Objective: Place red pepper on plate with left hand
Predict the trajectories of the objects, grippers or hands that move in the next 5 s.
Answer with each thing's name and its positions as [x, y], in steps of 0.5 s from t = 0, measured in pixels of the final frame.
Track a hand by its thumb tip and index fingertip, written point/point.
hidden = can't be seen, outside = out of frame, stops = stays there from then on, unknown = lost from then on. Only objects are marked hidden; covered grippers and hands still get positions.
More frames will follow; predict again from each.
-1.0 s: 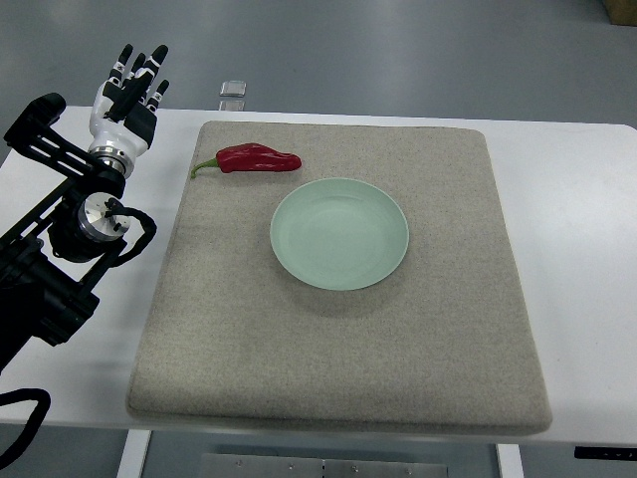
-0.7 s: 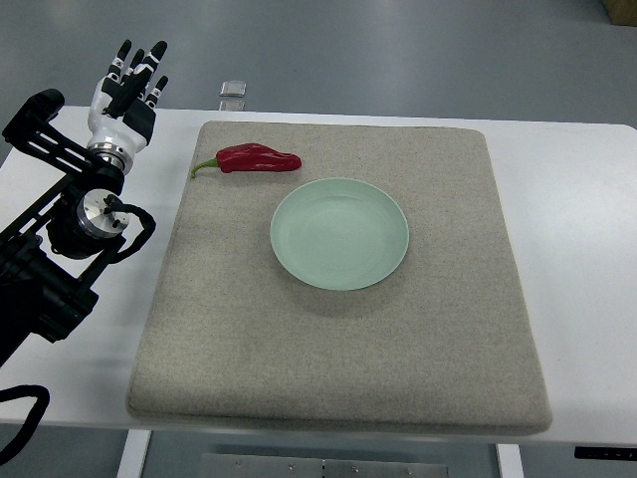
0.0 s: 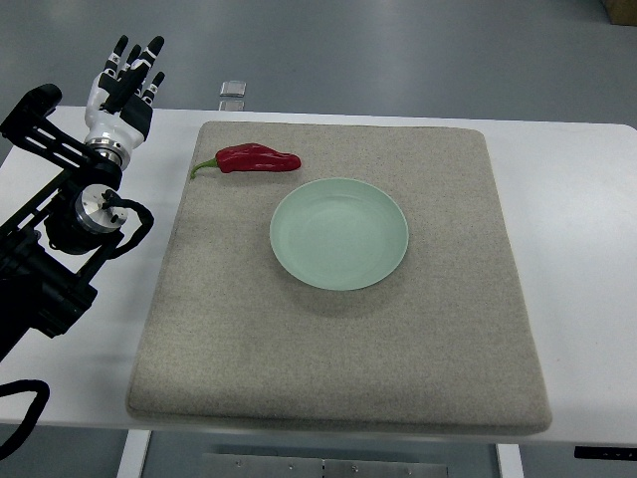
black and white robot hand: [160, 38]/[124, 37] [201, 48]/[154, 22] [220, 44]/[172, 8] [232, 47]/[185, 0] [285, 98]/[266, 19] [256, 138]/[266, 62] [246, 162]/[254, 90] [252, 171]/[261, 113] [247, 170]/[258, 125] [246, 169]/[257, 129] [246, 169]/[257, 133]

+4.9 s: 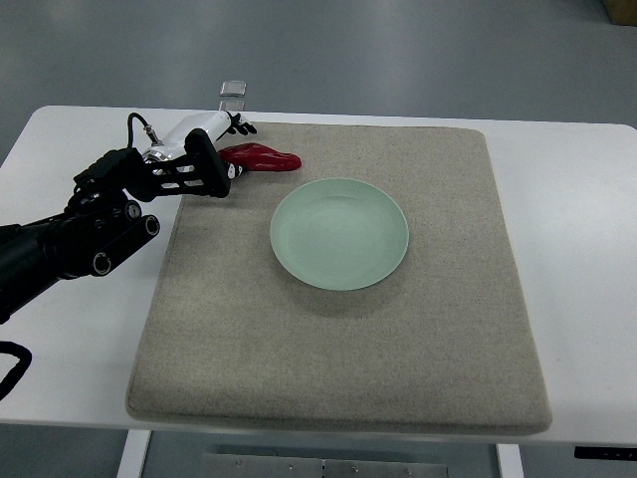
red pepper: [253, 158] [253, 157] [254, 158] [288, 162] [324, 165] [352, 175] [355, 209] [349, 222] [342, 224] [344, 217] [343, 216]
black and white robot hand: [246, 169]/[257, 131] [248, 169]/[256, 138] [249, 169]/[256, 143] [281, 171]/[291, 146] [314, 173]/[326, 148] [341, 182]/[356, 158] [344, 214]/[360, 192] [339, 226]/[355, 205] [333, 229]/[349, 208] [326, 226]/[358, 159] [283, 172]/[291, 112]

